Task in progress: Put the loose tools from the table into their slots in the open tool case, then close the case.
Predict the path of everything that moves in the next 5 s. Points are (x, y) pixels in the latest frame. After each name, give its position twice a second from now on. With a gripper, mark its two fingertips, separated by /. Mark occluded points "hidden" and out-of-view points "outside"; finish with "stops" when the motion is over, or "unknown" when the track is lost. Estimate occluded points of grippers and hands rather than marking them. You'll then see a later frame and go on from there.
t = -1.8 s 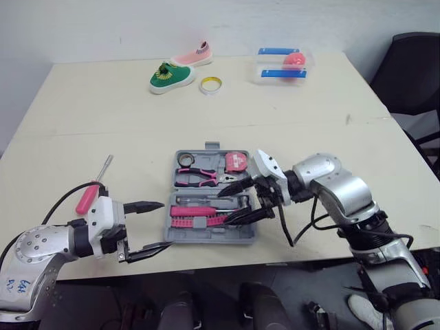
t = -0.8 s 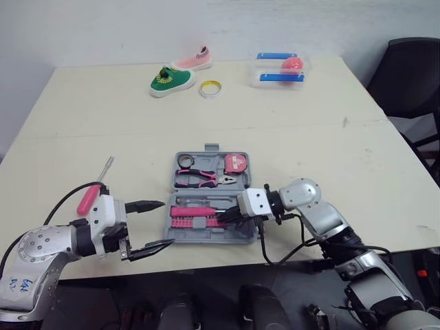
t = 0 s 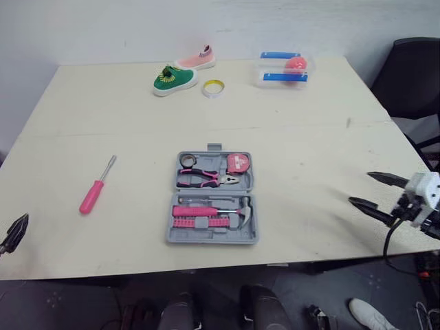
pink-handled screwdriver: (96, 186) (96, 186) (103, 183) (102, 183) (141, 199) (190, 218) (214, 227) (217, 230) (217, 232) stops
grey tool case: (213, 198) (214, 199) (218, 198) (217, 197) (217, 197) (217, 197) (218, 197) (221, 197) (222, 197) stops
pink-handled hammer: (212, 211) (213, 211) (217, 211) (216, 210) (215, 210) (215, 210) (217, 210) (219, 210) stops
left gripper: (0, 208)/(28, 214) (0, 207)/(35, 212) (50, 188)/(82, 196) (85, 182)/(111, 190) (130, 195)/(146, 205) (181, 211)/(184, 224) (205, 219)/(204, 233) (215, 212)/(213, 234) (221, 213)/(220, 223) (215, 226)/(214, 229) (218, 228)/(217, 231)
right gripper: (366, 173)/(348, 199) (381, 172)/(358, 192) (343, 160)/(326, 189) (307, 173)/(298, 208) (306, 177)/(297, 213) (312, 177)/(303, 215) (310, 176)/(300, 215) (305, 175)/(294, 215) (305, 181)/(294, 217) (311, 192)/(302, 228) (314, 196)/(305, 231)

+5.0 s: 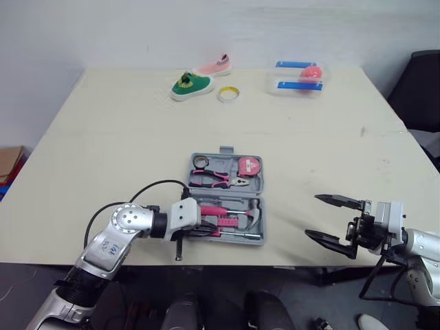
pink-handled screwdriver: (217, 233) (216, 234) (217, 235) (220, 238) (220, 238) (220, 238) (219, 238) (217, 237) (213, 237) (213, 231) (216, 222)
grey tool case: (223, 199) (221, 199) (221, 200) (222, 201) (222, 201) (222, 201) (221, 200) (220, 200) (218, 199) (217, 194) (218, 191)
pink-handled hammer: (221, 211) (220, 212) (220, 213) (222, 215) (222, 215) (221, 215) (220, 215) (219, 214) (217, 214) (216, 209) (217, 199)
left gripper: (218, 228)/(217, 231) (180, 200)/(180, 203) (172, 190)/(172, 193) (183, 194)/(182, 197) (161, 182)/(173, 194) (169, 176)/(177, 186) (190, 178)/(188, 182) (194, 176)/(191, 180) (190, 174)/(188, 178) (183, 170)/(183, 174) (172, 166)/(176, 176)
right gripper: (314, 196)/(305, 231) (287, 198)/(283, 210) (270, 197)/(270, 200) (260, 194)/(263, 199) (278, 179)/(272, 191) (273, 170)/(267, 178) (256, 171)/(256, 174) (251, 171)/(251, 175) (250, 169)/(250, 173) (253, 166)/(252, 171) (263, 163)/(259, 173)

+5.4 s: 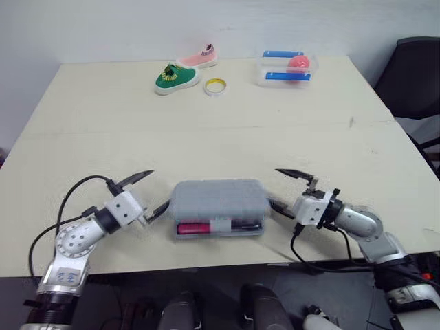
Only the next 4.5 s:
grey tool case: (219, 208) (223, 210) (224, 206) (223, 198) (223, 192) (226, 192) (224, 192) (221, 193) (215, 193) (216, 194)
left gripper: (154, 171)/(172, 200) (157, 174)/(163, 184) (166, 183)/(166, 185) (178, 195)/(177, 198) (188, 197)/(187, 200) (202, 173)/(202, 176) (245, 188)/(245, 191) (238, 186)/(238, 189) (234, 185)/(234, 188) (212, 178)/(212, 181)
right gripper: (275, 169)/(265, 199) (279, 217)/(276, 229) (273, 224)/(273, 228) (261, 204)/(261, 208) (256, 189)/(255, 192) (270, 194)/(269, 196) (259, 200)/(258, 203) (247, 197)/(247, 200) (240, 201)/(239, 204) (259, 193)/(259, 196)

